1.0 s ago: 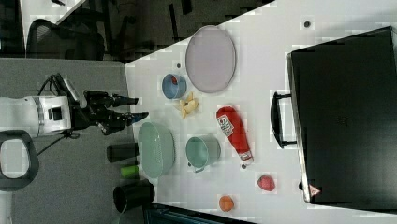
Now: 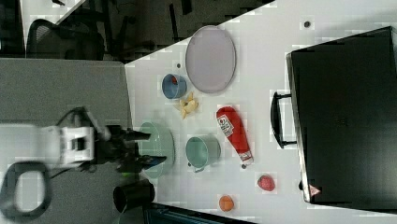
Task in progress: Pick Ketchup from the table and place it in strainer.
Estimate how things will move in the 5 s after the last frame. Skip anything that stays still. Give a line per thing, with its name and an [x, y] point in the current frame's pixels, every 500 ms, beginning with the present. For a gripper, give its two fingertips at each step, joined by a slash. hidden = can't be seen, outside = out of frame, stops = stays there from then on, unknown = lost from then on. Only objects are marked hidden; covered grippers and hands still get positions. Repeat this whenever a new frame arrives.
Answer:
red ketchup bottle: [234, 132] [234, 132] [234, 132] [234, 132] [234, 133] [221, 132] [199, 129] [156, 132] [137, 138] [146, 146] [152, 150]
black two-finger gripper: [151, 136]/[167, 158] [182, 131]/[194, 144] [212, 127]/[220, 130] [225, 126]/[234, 129] [235, 128]/[243, 131] [227, 130]/[233, 132] [205, 129]/[211, 131] [163, 132]/[168, 133] [143, 139]/[148, 140] [150, 150]/[153, 151] [139, 152]/[145, 155]

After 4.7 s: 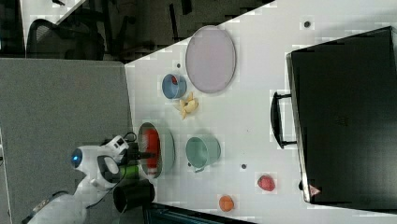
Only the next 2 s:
black two-finger gripper: [153, 155]/[156, 155] [129, 149]/[136, 154] [105, 144]/[116, 153] [90, 136]/[104, 150] [139, 112]/[153, 138]

